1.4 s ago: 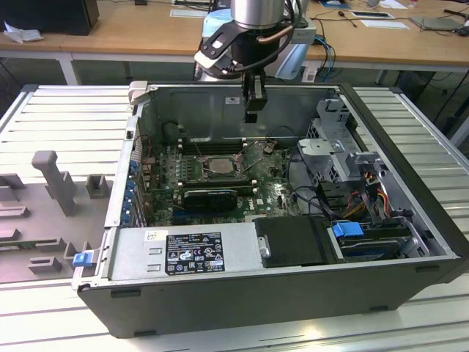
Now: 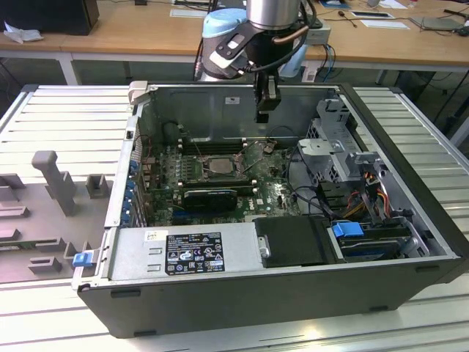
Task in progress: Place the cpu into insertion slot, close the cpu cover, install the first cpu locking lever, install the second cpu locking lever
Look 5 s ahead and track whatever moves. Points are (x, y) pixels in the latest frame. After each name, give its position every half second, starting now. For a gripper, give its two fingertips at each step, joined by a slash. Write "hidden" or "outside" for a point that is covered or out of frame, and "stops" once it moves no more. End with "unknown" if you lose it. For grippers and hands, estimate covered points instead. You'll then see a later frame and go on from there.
gripper: (262, 130)/(262, 130) (267, 130)/(267, 130) (272, 130)/(272, 130) (276, 130)/(276, 129) (279, 129)/(279, 129) (280, 131)/(280, 130) (279, 133)/(279, 133) (278, 137)/(278, 137) (277, 141)/(277, 141) (276, 147)/(276, 147) (275, 152)/(275, 152)

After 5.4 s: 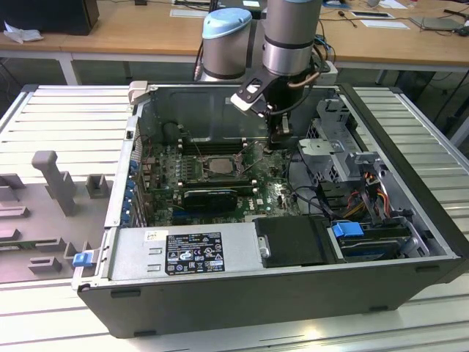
gripper: (275, 156)/(275, 156) (272, 158)/(272, 157) (270, 158)/(270, 158) (269, 158)/(269, 158) (268, 158)/(268, 158) (267, 158)/(267, 158) (266, 158)/(266, 158) (266, 158)/(265, 158) (264, 158)/(264, 158) (262, 158)/(262, 158) (260, 158)/(260, 158)

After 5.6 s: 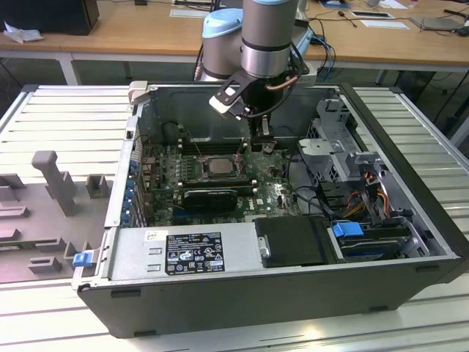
metal CPU cover: (243, 153) (242, 152) (241, 152) (239, 152) (233, 155) (221, 165) stops
gripper: (258, 159)/(258, 158) (256, 159)/(256, 158) (253, 159)/(253, 159) (250, 159)/(250, 159) (246, 159)/(246, 159) (244, 159)/(244, 159) (243, 159)/(242, 159) (239, 160)/(239, 160) (235, 162)/(235, 162) (229, 163)/(229, 163) (224, 163)/(224, 163)

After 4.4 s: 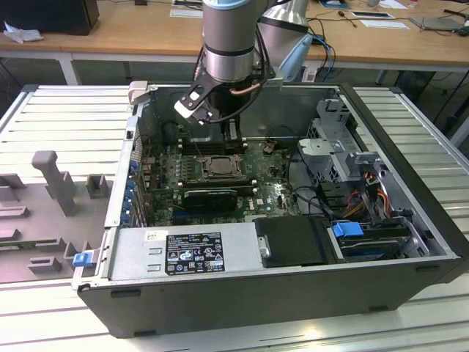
gripper: (230, 163)/(230, 163) (225, 163)/(225, 163) (222, 164)/(222, 163) (220, 164)/(220, 163) (220, 162)/(220, 162) (220, 160)/(220, 160) (220, 158)/(220, 158) (220, 155)/(220, 155) (220, 153)/(220, 153) (220, 149)/(220, 149) (220, 145)/(220, 145)

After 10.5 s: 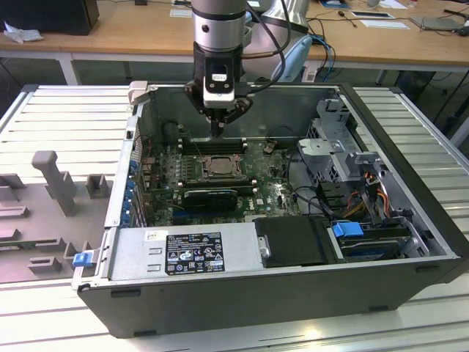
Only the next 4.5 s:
gripper: (217, 144)/(216, 144) (216, 144)/(216, 144) (216, 144)/(216, 144) (216, 144)/(215, 144) (215, 144)/(215, 144) (215, 144)/(215, 144) (214, 144)/(214, 144) (215, 144)/(214, 144) (211, 145)/(211, 145) (203, 146)/(202, 146)

